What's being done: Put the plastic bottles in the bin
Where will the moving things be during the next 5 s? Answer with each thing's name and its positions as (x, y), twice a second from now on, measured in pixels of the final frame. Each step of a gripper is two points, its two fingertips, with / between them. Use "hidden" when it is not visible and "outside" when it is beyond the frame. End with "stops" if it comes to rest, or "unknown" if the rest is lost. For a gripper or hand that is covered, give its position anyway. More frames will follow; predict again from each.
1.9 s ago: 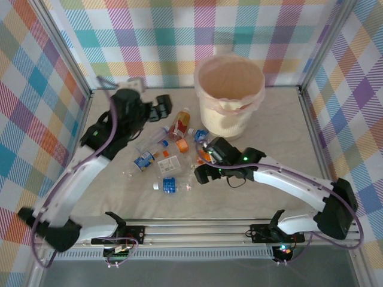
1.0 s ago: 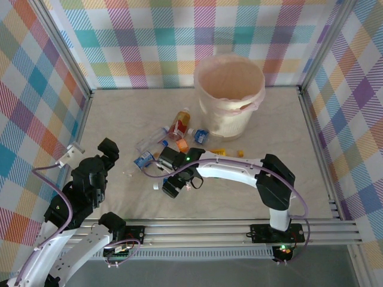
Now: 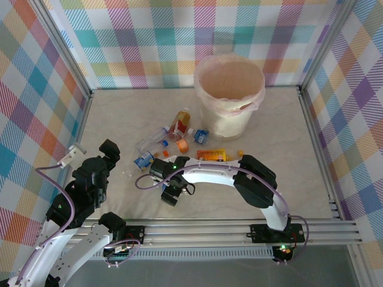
small water bottle with blue label and white cap: (172, 187) (171, 190) (167, 163) (185, 99) hidden hidden hidden hidden (233, 97) hidden (233, 96)
robot's left gripper: (88, 159)/(107, 142) (87, 159)/(106, 142) (90, 158)/(109, 141) (98, 154)/(118, 140) (109, 150)/(130, 137) (113, 150)/(134, 138) (115, 149)/(136, 138) (118, 149)/(140, 138) (125, 144)/(149, 143) (131, 151)/(150, 152) (136, 155)/(153, 156)
robot's right gripper: (171, 199)/(182, 180) (173, 198)/(179, 185) (169, 175)/(177, 163) (186, 93)/(199, 84) (207, 68)/(220, 62) (225, 77)/(238, 74) (225, 89)/(243, 86) (223, 90)/(244, 87) (226, 76)/(250, 75) (227, 96)/(252, 95) (229, 104)/(254, 104)

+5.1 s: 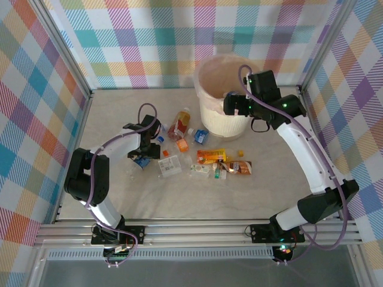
Pepsi bottle with blue cap: (144, 158) (144, 158) (143, 154) (142, 137) (150, 116) (191, 75) (221, 51) (229, 60) (230, 68) (228, 75) (225, 82)
robot's left gripper: (135, 155)/(153, 156) (135, 158)/(153, 158) (137, 157)/(149, 158) (133, 150)/(142, 150) (145, 115)/(154, 114) (195, 72)/(203, 71) (219, 49)/(227, 50) (226, 59)/(233, 60) (228, 66)/(235, 67) (224, 70)/(239, 74) (220, 69)/(240, 74)
robot's right gripper: (229, 105)/(253, 105) (227, 105)/(251, 104) (226, 106)/(249, 106) (226, 107)/(250, 107) (230, 116)/(254, 116) (239, 141)/(261, 141) (244, 147)/(267, 150) (245, 155)/(269, 159) (248, 161)/(270, 166) (245, 160)/(268, 165) (244, 159)/(266, 163)

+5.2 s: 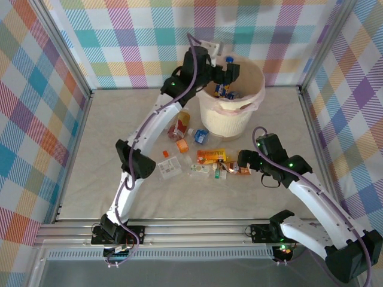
clear bottle with pale purple label: (148, 132) (148, 132) (148, 132) (148, 132) (148, 131) (147, 131) (146, 132) (143, 124) (155, 100) (187, 72) (214, 62)
robot's left gripper: (216, 61)/(237, 66) (180, 71)/(205, 75) (127, 105)/(152, 108) (133, 127)/(153, 135) (139, 123)/(155, 133) (138, 130)/(153, 139) (139, 134)/(147, 138) (136, 127)/(145, 130) (150, 101)/(159, 103) (182, 71)/(191, 72) (215, 65)/(223, 66)
robot's right gripper: (243, 158)/(265, 162) (237, 160)/(259, 163) (233, 156)/(255, 159) (236, 154)/(258, 159) (238, 153)/(260, 158) (239, 154)/(261, 159) (239, 153)/(261, 158) (239, 153)/(261, 158) (239, 155)/(261, 161) (240, 155)/(261, 161) (242, 156)/(264, 163)

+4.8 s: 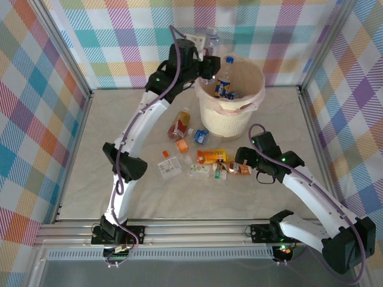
clear bottle with pale purple label: (210, 56) (220, 72) (228, 94) (229, 97) stops
robot's left gripper: (209, 59)/(217, 60) (218, 73)/(226, 74) (215, 74)/(231, 77) (214, 71)/(234, 75) (194, 55)/(218, 58) (151, 101)/(175, 101) (116, 149)/(137, 140) (110, 163)/(129, 151) stops
robot's right gripper: (241, 156)/(262, 163) (243, 155)/(264, 163) (243, 155)/(265, 163) (243, 155)/(265, 163) (239, 155)/(261, 161) (223, 167)/(243, 166) (203, 174)/(222, 168) (196, 172)/(214, 164) (194, 175)/(212, 167) (193, 183)/(210, 174) (195, 183)/(213, 174)

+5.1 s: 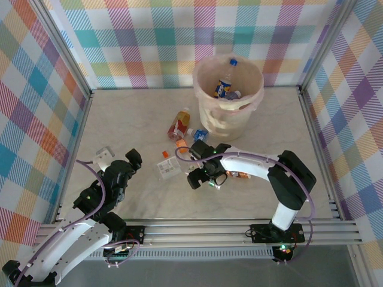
clear bottle with green and white label: (203, 176) (202, 178) (201, 182) (203, 160) (202, 99) (221, 72) (234, 75) (235, 83) (232, 90) hidden hidden
robot's left gripper: (112, 164)/(132, 152) (112, 164)/(132, 152) (112, 165)/(132, 152) (110, 164)/(130, 152) (114, 163)/(134, 151) (118, 162)/(139, 151) stops
robot's right gripper: (195, 184)/(212, 174) (191, 186)/(206, 176) (195, 185)/(203, 179) (193, 160)/(204, 153) (195, 94)/(208, 88) (214, 61)/(227, 57) (232, 69)/(245, 68) (234, 77)/(253, 77) (231, 74)/(254, 74) (228, 104)/(252, 103) (232, 156)/(254, 156)

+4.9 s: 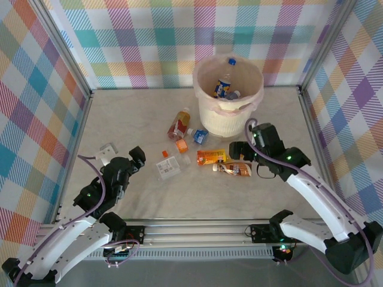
brown coffee bottle: (233, 169) (233, 170) (233, 170) (231, 174) (230, 177) (228, 180) (228, 182) (225, 167) (222, 149) (218, 115) (215, 77)
robot's right gripper: (233, 148)/(256, 148) (226, 162)/(247, 160) (223, 163)/(243, 160) (225, 167)/(245, 165) (223, 173)/(243, 174) (221, 180)/(238, 181) (220, 188)/(234, 188) (219, 188)/(231, 187) (214, 162)/(224, 161) (210, 120)/(222, 117) (210, 82)/(223, 78)

